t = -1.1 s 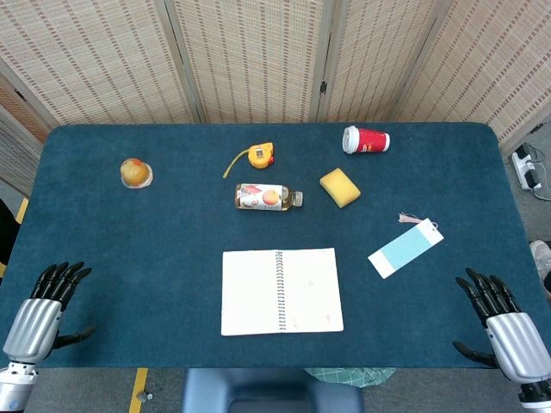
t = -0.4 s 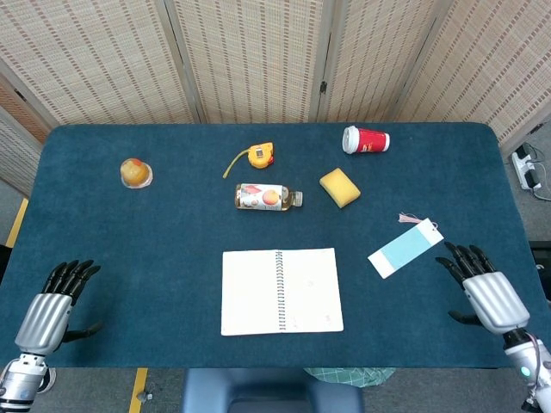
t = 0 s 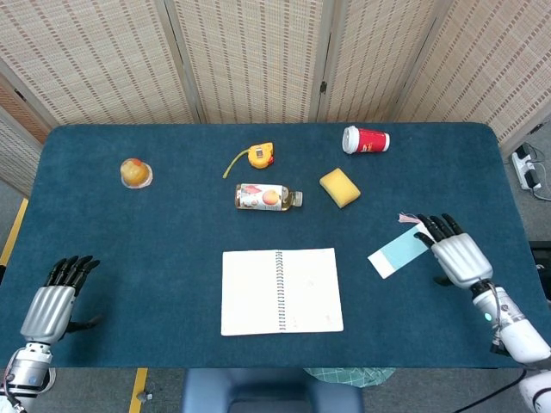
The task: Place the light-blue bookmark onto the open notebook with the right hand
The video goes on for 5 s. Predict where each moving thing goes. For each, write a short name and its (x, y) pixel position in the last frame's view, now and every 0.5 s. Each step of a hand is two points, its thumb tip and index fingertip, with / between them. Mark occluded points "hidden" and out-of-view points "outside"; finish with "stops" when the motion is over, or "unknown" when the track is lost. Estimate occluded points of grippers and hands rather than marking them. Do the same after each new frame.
light-blue bookmark with pink tassel: (405, 248) (405, 248) (405, 248) (406, 248) (406, 248) (391, 249) (355, 246) (303, 268) (300, 286) (301, 290) (296, 289)
right robot hand: (434, 279)/(414, 234) (411, 268)/(390, 231) (405, 268)/(387, 237) (403, 268)/(387, 238) (403, 268)/(386, 238) (389, 268)/(371, 240) (355, 271)/(333, 247) (303, 293)/(282, 283) (300, 306)/(280, 299) stops

